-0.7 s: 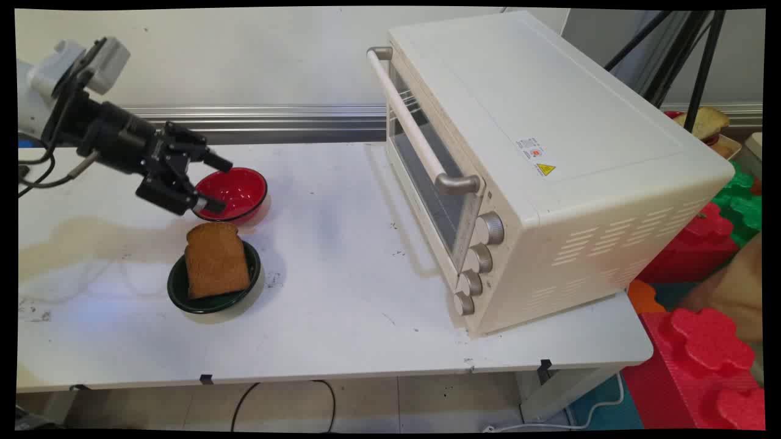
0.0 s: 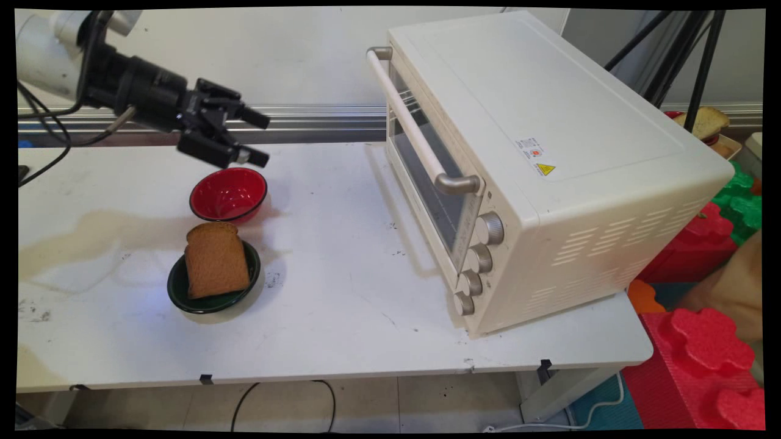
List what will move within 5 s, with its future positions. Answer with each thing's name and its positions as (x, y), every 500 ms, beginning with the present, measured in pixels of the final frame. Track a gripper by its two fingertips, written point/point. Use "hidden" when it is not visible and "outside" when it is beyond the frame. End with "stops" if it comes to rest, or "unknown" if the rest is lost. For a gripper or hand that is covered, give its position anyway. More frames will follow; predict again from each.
toaster oven glass door: (426, 160) (426, 160) (426, 160) (426, 160) (426, 160) (426, 160) (424, 160) (417, 163) (405, 168) (392, 176) (378, 184)
black robot gripper: (269, 122)/(267, 160) (303, 99)/(307, 135) (338, 75)/(347, 109) (365, 73)/(376, 103) (391, 74)/(402, 99) (409, 82)/(418, 98) (415, 96)/(418, 102) (405, 107)/(408, 114) (385, 119)/(388, 127) (362, 137)/(364, 145) (338, 155)/(341, 162)

